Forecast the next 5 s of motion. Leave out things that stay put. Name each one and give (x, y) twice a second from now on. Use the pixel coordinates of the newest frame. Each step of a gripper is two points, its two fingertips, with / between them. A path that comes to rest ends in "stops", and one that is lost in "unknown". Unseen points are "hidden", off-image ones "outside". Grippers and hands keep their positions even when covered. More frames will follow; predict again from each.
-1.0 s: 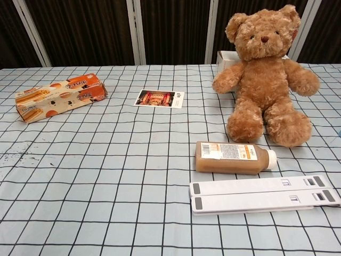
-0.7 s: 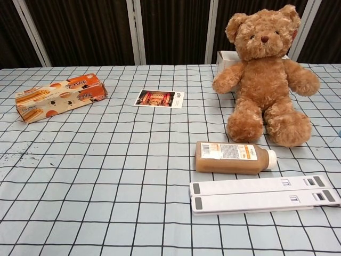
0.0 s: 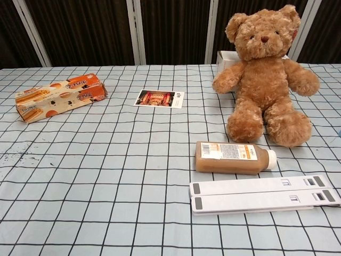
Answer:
black gripper with orange tips: outside outside outside (311, 81)/(303, 76) (297, 85)/(293, 73) (297, 85)/(296, 76) (297, 83)/(295, 75) (298, 82)/(296, 73) (302, 84)/(300, 75) (304, 83)/(302, 75) (306, 82)/(304, 74)

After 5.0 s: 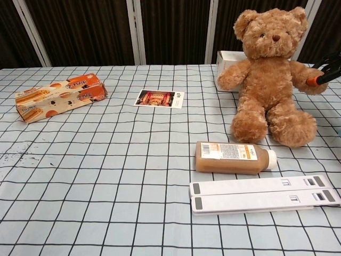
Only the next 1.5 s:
black gripper with orange tips: (306, 82)/(304, 74) (312, 90)/(312, 75) outside outside

